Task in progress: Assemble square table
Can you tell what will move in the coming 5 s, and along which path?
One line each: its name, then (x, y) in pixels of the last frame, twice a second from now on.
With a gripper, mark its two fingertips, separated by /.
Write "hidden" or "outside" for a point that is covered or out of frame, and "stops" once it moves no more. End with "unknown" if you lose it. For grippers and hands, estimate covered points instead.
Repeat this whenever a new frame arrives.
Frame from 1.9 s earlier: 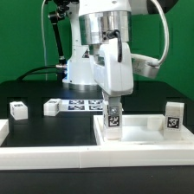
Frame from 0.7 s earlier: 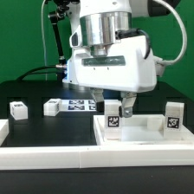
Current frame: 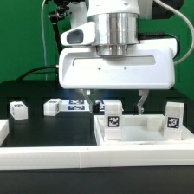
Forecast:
gripper: (98, 113)/(134, 114) (93, 114)/(129, 113) (103, 114)/(119, 114) (102, 114)/(116, 115) (107, 114)/(115, 116) (109, 113)/(112, 117) (105, 112)/(117, 119) (100, 113)/(128, 118) (97, 114)/(133, 115) (98, 114)/(128, 114) (104, 114)/(121, 114)

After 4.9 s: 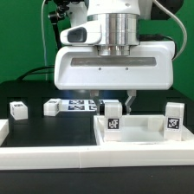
gripper: (105, 114)/(121, 114) (105, 114)/(120, 115) (109, 114)/(119, 117) (113, 113)/(116, 117) (113, 113)/(116, 117) (105, 112)/(125, 118) (100, 113)/(133, 116) (97, 115)/(133, 115) (98, 116)/(128, 115) (103, 115)/(119, 116) (104, 114)/(117, 116)

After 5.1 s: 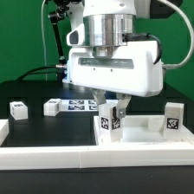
white table leg: (110, 123) (113, 123) (113, 123) (113, 123) (113, 123) (113, 123) (113, 123) (112, 123) (109, 123) (107, 122) (105, 122)
white table leg: (173, 122) (174, 122) (174, 122) (174, 121) (174, 121) (174, 121) (174, 121) (172, 122) (170, 122) (169, 122) (167, 122)
gripper: (105, 114)/(117, 117) (112, 114)/(116, 118) (114, 114)/(114, 118) (114, 113)/(116, 118) (107, 112)/(125, 119) (100, 113)/(132, 117) (95, 115)/(132, 115) (92, 116)/(127, 115) (101, 116)/(118, 116) (101, 115)/(116, 116) (98, 113)/(113, 116)

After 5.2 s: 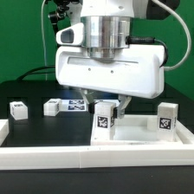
white table leg: (105, 122) (105, 122) (105, 122) (105, 122) (105, 122) (105, 122) (105, 122) (105, 122) (105, 122) (105, 122) (108, 123)
white table leg: (167, 122) (167, 122) (167, 122) (167, 122) (167, 122) (167, 122) (167, 122) (167, 122) (167, 122) (167, 122) (171, 123)
gripper: (97, 114)/(113, 117) (95, 102)/(122, 108) (103, 100)/(129, 106) (106, 100)/(126, 106) (112, 101)/(130, 106) (122, 105)/(123, 112) (129, 106)/(130, 114) (130, 111)/(133, 120) (131, 114)/(135, 124) (129, 118)/(133, 128) (130, 122)/(131, 124)

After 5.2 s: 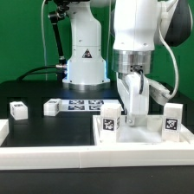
white table leg: (110, 123) (109, 123) (109, 123) (114, 123) (122, 122) (139, 118) (150, 114) (155, 109) (151, 103) (147, 100) (146, 99)
white table leg: (172, 123) (170, 121) (167, 119) (162, 115) (158, 110) (155, 105) (147, 101) (140, 98) hidden hidden hidden
white square tabletop: (135, 133) (132, 133) (129, 132) (123, 130) (119, 128) (119, 125) (121, 123) (122, 122) (115, 119) (113, 117) (113, 118)
gripper: (130, 122)/(130, 123) (130, 122)/(130, 123) (121, 122)/(122, 123) (101, 121)/(103, 122) (93, 121)/(96, 122) (87, 121)/(90, 121) (89, 122)/(92, 122) (85, 122)/(88, 122) (85, 123)/(88, 123) (87, 123)/(88, 122) (109, 130)/(110, 129)

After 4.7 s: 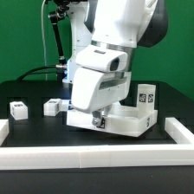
white table leg: (146, 99) (145, 99) (139, 99) hidden hidden hidden hidden (155, 105) stops
white table leg: hidden hidden (93, 96) (96, 99) (99, 101) (105, 104) stops
white square tabletop: (112, 117) (113, 119) (114, 122) (121, 125) (127, 128) (136, 131) stops
gripper: (98, 124)/(99, 124) (107, 130)/(108, 129) (111, 134)/(111, 133) (119, 139)/(119, 138) (129, 143)/(129, 142) (141, 146)/(141, 145) (137, 148)/(134, 134) (115, 121)/(113, 109) (84, 98)/(89, 90) (68, 102)/(86, 98) (46, 100)/(73, 100)

